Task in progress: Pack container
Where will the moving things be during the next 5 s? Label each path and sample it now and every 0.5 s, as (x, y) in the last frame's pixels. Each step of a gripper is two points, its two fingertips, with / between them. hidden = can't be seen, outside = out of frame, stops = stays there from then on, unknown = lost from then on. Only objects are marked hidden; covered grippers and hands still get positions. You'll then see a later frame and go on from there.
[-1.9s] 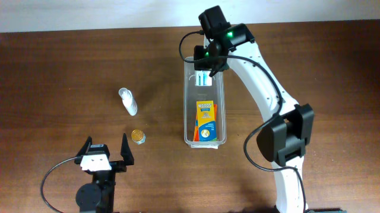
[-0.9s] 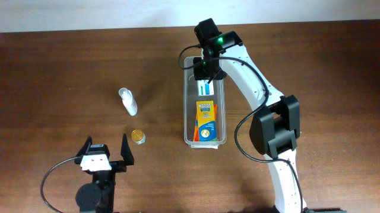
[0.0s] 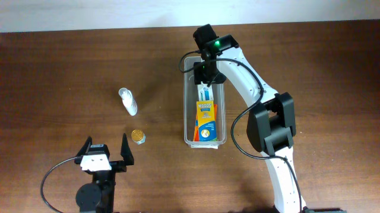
robot's left gripper: (92, 137)/(123, 135) (92, 137)/(123, 135) (92, 137)/(123, 135) (92, 137)/(123, 135) (92, 137)/(123, 135) (92, 137)/(123, 135) (91, 137)/(123, 134) (89, 133)/(122, 131) (81, 120)/(119, 123) (82, 53)/(119, 59) (92, 54)/(124, 58)
robot's right gripper: (198, 82)/(211, 81) (198, 79)/(211, 79) (201, 71)/(206, 72) (211, 73)/(215, 73) (274, 51)/(300, 63) (307, 51)/(336, 64) (313, 45)/(341, 59) stops

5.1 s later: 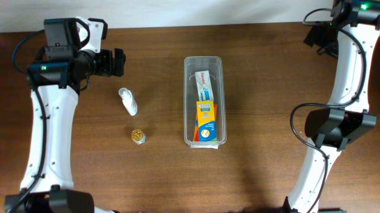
robot's left gripper: (93, 55)/(124, 59) (105, 79)/(134, 80) (108, 92)/(136, 89) (112, 100)/(140, 96) (114, 99)/(142, 96) (115, 102)/(142, 99) (116, 100)/(141, 97) (118, 100)/(140, 97) (119, 100)/(139, 98) (121, 100)/(136, 99) (122, 101)/(136, 99)

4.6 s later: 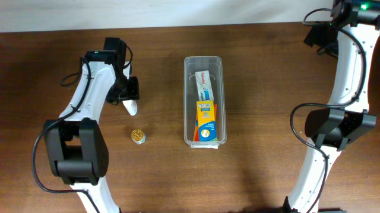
small white bottle: (128, 102) (129, 102) (129, 102) (143, 97) (158, 92) (172, 89) (184, 95) (192, 100) (191, 103) (190, 107) (190, 110)
robot's left gripper: (122, 100)/(136, 99) (123, 101)/(135, 99) (125, 101)/(133, 100) (124, 99)/(132, 98) (129, 81)/(138, 80) (173, 86)/(182, 86) (178, 93)/(187, 93) (193, 100)/(203, 100) (187, 99)/(197, 99) (187, 104)/(196, 104) (187, 106)/(196, 106)

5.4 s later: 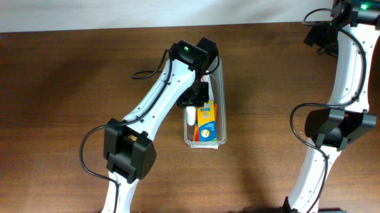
robot's left gripper: (188, 107)/(197, 107) (188, 113)/(197, 113) (187, 113)/(198, 114) (189, 96)/(202, 96) (151, 76)/(174, 74) (80, 113)/(112, 105) (108, 134)/(135, 128) (123, 138)/(148, 136) (126, 137)/(149, 136) (127, 137)/(150, 136) (128, 142)/(150, 140)

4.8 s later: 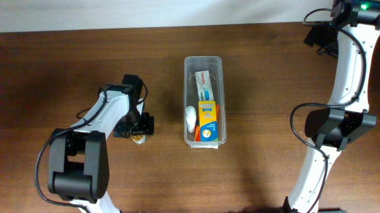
small jar with gold lid: (138, 137) (138, 137) (138, 137) (139, 137) (140, 137) (140, 131) (140, 112) hidden hidden hidden hidden
robot's left gripper: (128, 137)/(150, 135) (128, 142)/(150, 140) (131, 141)/(150, 139) (134, 140)/(148, 139) (136, 140)/(146, 139) (136, 139)/(146, 137) (135, 97)/(146, 96) (164, 39)/(176, 40) (202, 40)/(213, 42) (202, 61)/(213, 63) (200, 69)/(210, 72)

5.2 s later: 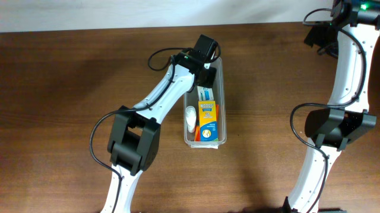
robot's left gripper: (200, 76)/(209, 79) (199, 81)/(208, 84) (197, 81)/(211, 84) (198, 76)/(214, 80) (183, 29)/(214, 34) (140, 34)/(174, 35) (59, 21)/(106, 21) (7, 39)/(68, 37) (42, 36)/(93, 38) (43, 41)/(94, 44) (66, 95)/(109, 95)

